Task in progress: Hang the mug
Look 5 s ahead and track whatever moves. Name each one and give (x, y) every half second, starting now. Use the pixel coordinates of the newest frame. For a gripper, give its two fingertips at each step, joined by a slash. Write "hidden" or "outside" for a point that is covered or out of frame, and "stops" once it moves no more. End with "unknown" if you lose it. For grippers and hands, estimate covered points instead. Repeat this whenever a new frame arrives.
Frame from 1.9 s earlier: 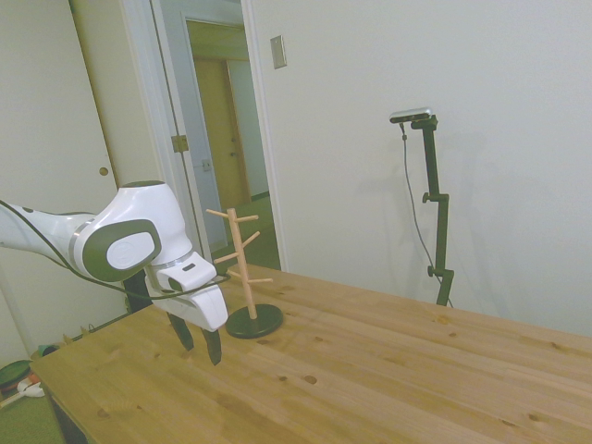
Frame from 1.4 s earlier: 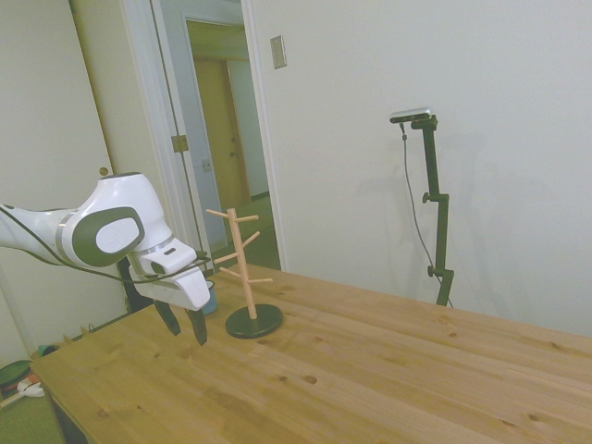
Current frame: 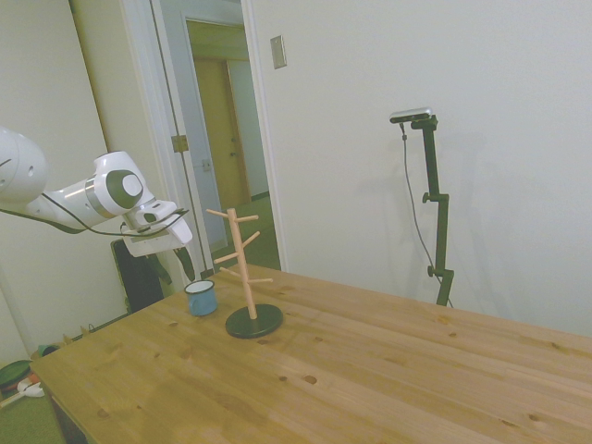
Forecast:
gripper: (192, 277)/(171, 280) (196, 276)/(175, 280) (198, 280)/(177, 285) (199, 281)/(179, 286) (200, 287)/(181, 292) (199, 285)/(180, 290) (200, 288)/(181, 293) (200, 290)/(181, 295) (202, 296)/(185, 300) (196, 297)/(190, 298) (196, 296)/(195, 296)

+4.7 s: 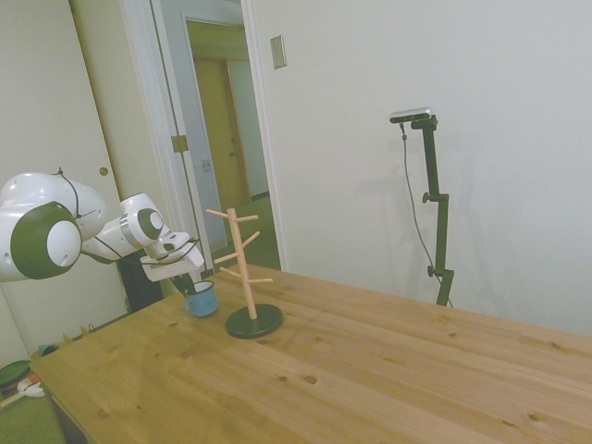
blue mug: (201, 300) (199, 289) (198, 278) (192, 255) (189, 227) (191, 209) (202, 200) (214, 195) (222, 194) (228, 197) (230, 203)
gripper: (195, 297)/(192, 297) (197, 296)/(197, 296) (194, 278)/(194, 278) (183, 257)/(183, 257) (178, 227)/(178, 227) (183, 207)/(183, 207) (196, 197)/(196, 197) (204, 195)/(204, 195) (212, 194)/(212, 194) (219, 196)/(219, 196) (222, 202)/(222, 202)

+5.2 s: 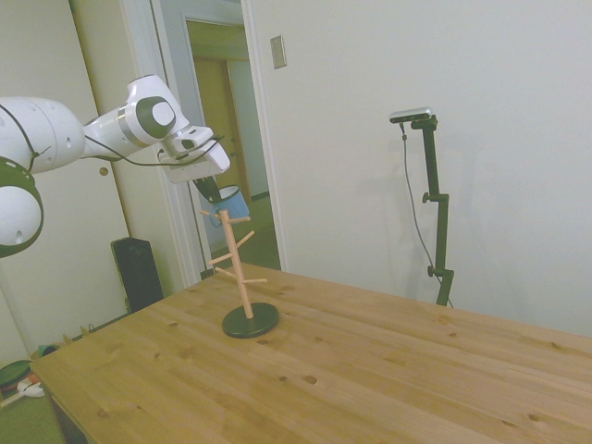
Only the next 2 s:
blue mug: (228, 206) (207, 237) stops
gripper: (220, 205)/(220, 205) (220, 206)/(216, 207) (220, 202)/(209, 204) (204, 189)/(182, 191) (182, 230)/(159, 228)

